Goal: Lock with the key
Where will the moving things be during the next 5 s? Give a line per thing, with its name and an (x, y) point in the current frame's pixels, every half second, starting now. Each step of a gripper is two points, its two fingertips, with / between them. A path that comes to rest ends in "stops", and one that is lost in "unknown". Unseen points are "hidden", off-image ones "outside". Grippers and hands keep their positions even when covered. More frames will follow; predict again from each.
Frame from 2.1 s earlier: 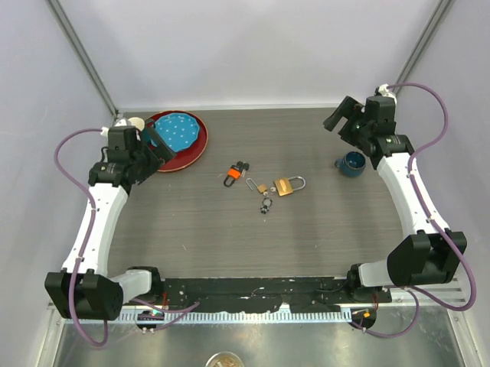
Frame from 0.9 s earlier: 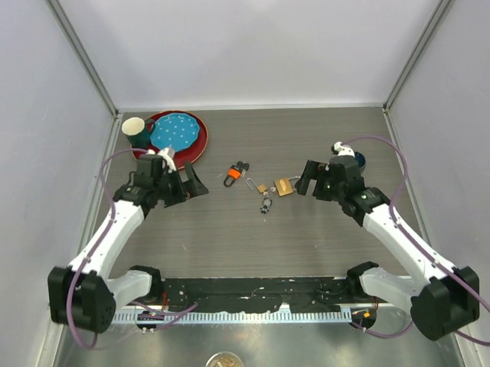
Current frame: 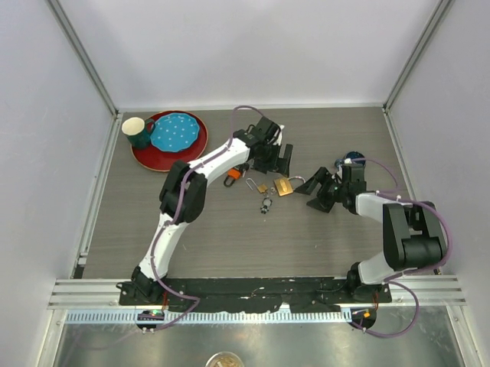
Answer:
large brass padlock: (289, 186) (289, 186) (291, 187) (292, 192) (296, 209) (296, 209) (296, 209) (294, 208) (294, 209) (300, 184) (303, 166)
small silver key: (273, 189) (273, 189) (291, 202) (289, 205) (294, 222) (295, 223) (295, 223) (291, 223) (288, 224) (294, 205) hidden
small brass padlock: (257, 186) (257, 186) (257, 186) (257, 186) hidden (263, 195) stops
grey figurine keychain: (266, 205) (266, 205) (266, 205) (266, 205) (266, 215) stops
robot's left gripper: (267, 172)/(288, 175) (277, 177)/(289, 179) (280, 190)/(291, 190) (283, 188)/(289, 187) (284, 211)/(296, 210) (281, 199)/(293, 199) (288, 197)/(292, 197) (291, 197)/(294, 197) (282, 192)/(296, 193) (274, 152)/(291, 157) (284, 170)/(303, 181)
robot's right gripper: (296, 191)/(308, 204) (295, 185)/(303, 195) (295, 183)/(301, 192) (296, 189)/(300, 194) (299, 207)/(309, 215) (306, 201)/(315, 208) (301, 196)/(306, 202) (299, 200)/(300, 202) (298, 199)/(299, 200) (303, 174)/(304, 175) (307, 157)/(308, 158)

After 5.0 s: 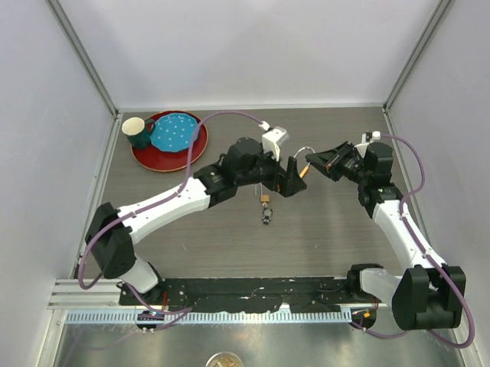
large brass padlock: (303, 164) (305, 168) (305, 174) (284, 180) (265, 188) (271, 195) (273, 195) (275, 191) (276, 176) (279, 159) (280, 152)
small silver key: hidden hidden hidden (275, 192) (253, 198) (253, 200) (253, 200) (253, 196) hidden hidden hidden
robot's left gripper: (286, 172)/(306, 184) (292, 177)/(310, 187) (305, 176)/(307, 178) (282, 176)/(285, 177) (268, 188)/(271, 190) (273, 193)/(275, 194) (274, 193)/(276, 195) (275, 188)/(276, 190) (268, 149)/(275, 157) (269, 140)/(277, 153) (277, 147)/(280, 151)
robot's right gripper: (307, 157)/(308, 158) (308, 157)/(309, 159) (308, 161)/(308, 163) (304, 161)/(309, 170) (295, 159)/(304, 165) (277, 176)/(281, 173) (280, 186)/(283, 182) (281, 185)/(282, 184) (282, 171)/(282, 171) (286, 152)/(286, 152) (288, 144)/(287, 145)

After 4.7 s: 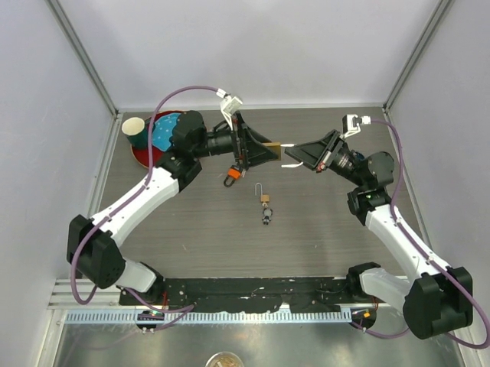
large brass padlock: (280, 153) (280, 151) (272, 153) (258, 155) (242, 158) (241, 161) (239, 165) stops
robot's left gripper: (272, 143)/(279, 154) (279, 148)/(280, 150) (277, 153)/(278, 154) (253, 159)/(255, 158) (239, 158)/(240, 157) (238, 161)/(240, 160) (236, 165)/(238, 163) stops
robot's right gripper: (287, 148)/(286, 148) (289, 142)/(288, 142) (286, 148)/(291, 152) (289, 159)/(303, 162) (267, 162)/(279, 164) (260, 153)/(269, 154) (253, 158)/(265, 156) (254, 161)/(264, 159) (252, 163)/(259, 161) (252, 163)/(254, 163) (251, 163)/(253, 163)

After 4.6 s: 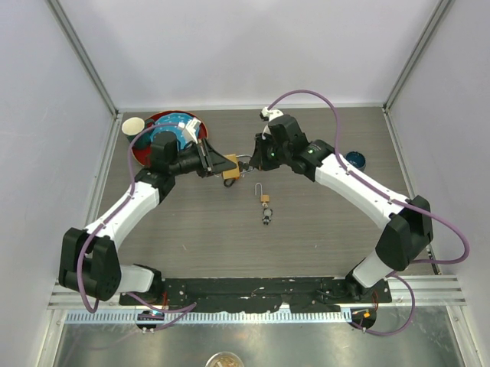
large brass padlock: (237, 166) (239, 165) (242, 165) (246, 164) (251, 163) (255, 163) (263, 159) (274, 155) (283, 154) (267, 154) (243, 155)
robot's left gripper: (234, 166)/(236, 165) (234, 164)/(236, 162) (237, 163)/(238, 162) (247, 166)/(248, 165) (254, 163)/(256, 162) (255, 163)/(257, 162) (262, 159)/(264, 158) (276, 156)/(278, 155) (286, 154)/(288, 153) (269, 161)/(271, 160) (234, 153)/(236, 151)
robot's right gripper: (251, 164)/(253, 163) (251, 162)/(253, 162) (252, 161)/(255, 161) (261, 165)/(263, 164) (267, 162)/(269, 161) (268, 162)/(270, 161) (272, 157)/(275, 157) (284, 154)/(287, 154) (292, 152)/(295, 152) (281, 160)/(286, 159) (255, 149)/(277, 146)

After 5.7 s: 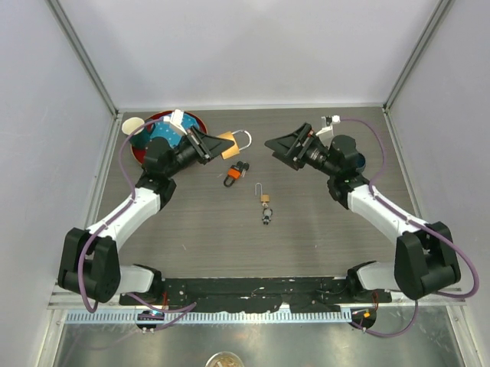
large brass padlock: (233, 144) (240, 142) (240, 143) (240, 143) (240, 154) (248, 165) (253, 169) (254, 170) (250, 167) (251, 164) (251, 162)
small silver key: hidden hidden hidden hidden (226, 165) (238, 182) (243, 189) (246, 191) (245, 188) (247, 185) (248, 183)
robot's left gripper: (231, 142)/(232, 141) (238, 139)/(238, 138) (239, 141)/(240, 140) (239, 140)/(240, 139) (221, 136)/(231, 133) (228, 153)/(238, 158) (253, 183)/(257, 185) (255, 181)/(257, 183) (255, 177)/(256, 178) (257, 172)/(258, 173) (257, 173)/(258, 174)
robot's right gripper: (266, 142)/(273, 153) (247, 136)/(249, 143) (245, 131)/(245, 134) (243, 131)/(243, 132) (241, 141)/(242, 141) (246, 155)/(247, 155) (247, 159)/(247, 159) (248, 153)/(252, 152) (263, 138)/(267, 138) (250, 145)/(250, 144) (245, 146)/(245, 145)

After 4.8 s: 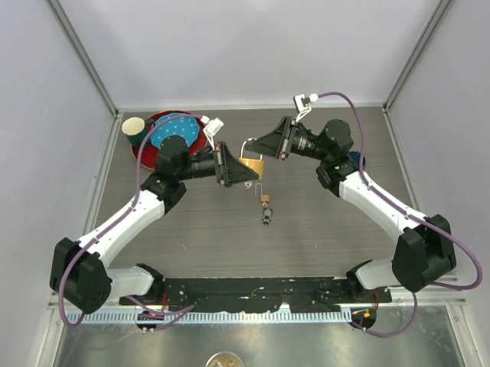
large brass padlock: (251, 162) (252, 161) (254, 159) (262, 148) (263, 148) (263, 148) (263, 149) (266, 143) (263, 166) (260, 190) (241, 212)
small silver key: (248, 184) (248, 182) (250, 179) (259, 168) (259, 167) (259, 167) (259, 170) (256, 181) (252, 189) (247, 197) (233, 205)
robot's left gripper: (257, 173)/(258, 174) (256, 173)/(258, 175) (240, 151)/(247, 156) (234, 166)/(241, 168) (256, 170)/(260, 170) (264, 170)/(264, 170) (264, 173)/(264, 173) (259, 188)/(259, 188) (258, 188)/(258, 188) (250, 201)/(251, 201) (231, 210)/(231, 210)
robot's right gripper: (246, 146)/(246, 146) (245, 146)/(245, 146) (249, 141)/(250, 141) (260, 131)/(261, 131) (260, 131)/(261, 131) (262, 130)/(262, 130) (262, 131)/(262, 132) (265, 127)/(266, 128) (266, 132)/(267, 133) (258, 173)/(260, 174) (234, 203)/(235, 203)

